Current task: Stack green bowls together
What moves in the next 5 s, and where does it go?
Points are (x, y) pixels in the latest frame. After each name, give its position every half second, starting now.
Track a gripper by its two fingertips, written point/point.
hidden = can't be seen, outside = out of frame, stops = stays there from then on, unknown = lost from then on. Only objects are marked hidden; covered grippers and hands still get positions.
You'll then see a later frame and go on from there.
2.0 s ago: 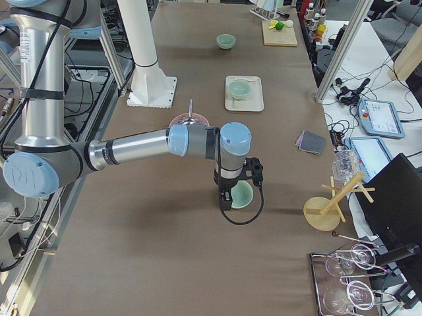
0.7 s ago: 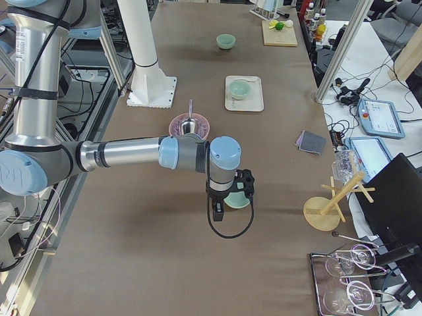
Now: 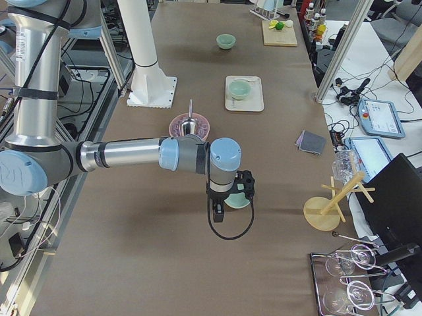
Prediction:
green bowl: (239, 194) (239, 194) hidden (239, 194) (238, 195) (241, 188) (245, 174) (246, 118) (245, 88) (241, 88) (239, 88)
robot's left gripper: outside/(224, 4) outside/(222, 3) outside/(224, 4) outside/(225, 4) outside/(224, 4) (226, 0)/(224, 4) (226, 0)/(224, 4) (225, 0)/(224, 4) (225, 1)/(224, 5) (225, 2)/(224, 6) (225, 18)/(224, 22)
robot's right gripper: (214, 194)/(216, 218) (217, 194)/(219, 217) (229, 203)/(231, 225) (239, 203)/(240, 221) (241, 200)/(242, 217) (241, 201)/(242, 212) (246, 186)/(246, 186) (247, 120)/(246, 121) (238, 90)/(237, 91) (237, 87)/(236, 87) (241, 83)/(238, 89)

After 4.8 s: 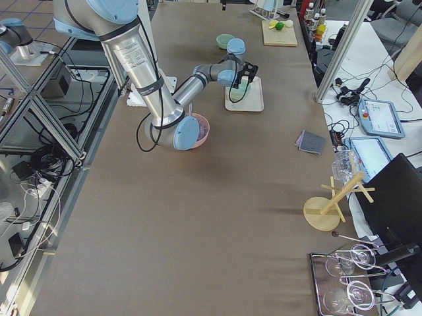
green bowl: (226, 41) (226, 41) (226, 42) (226, 54) (226, 65) (226, 77) (232, 79) (237, 81) (239, 85) stops
robot's left gripper: (225, 8)/(224, 12) (226, 27)/(225, 32) (226, 37)/(225, 40) (229, 41)/(229, 41) (228, 55)/(229, 55) (224, 72)/(224, 72) (227, 72)/(228, 72) (237, 76)/(237, 76) (243, 65)/(245, 68) (238, 36)/(240, 40) (233, 9)/(229, 15)
robot's right gripper: (238, 85)/(237, 88) (246, 77)/(241, 88) (250, 80)/(243, 93) (251, 94)/(244, 109) (247, 117)/(240, 134) (237, 139)/(231, 157) (230, 151)/(224, 169) (228, 153)/(223, 172) (229, 153)/(223, 172) (227, 158)/(222, 177) (220, 172)/(218, 192)

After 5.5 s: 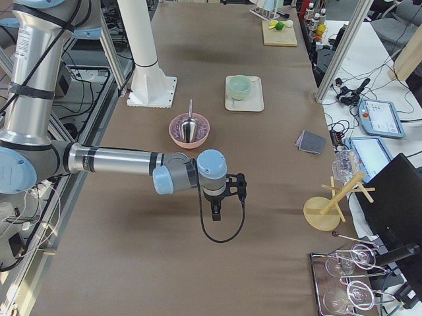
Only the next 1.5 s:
robot's right gripper: (216, 193)/(218, 215) (225, 192)/(228, 214) (229, 191)/(232, 213) (231, 189)/(234, 211)

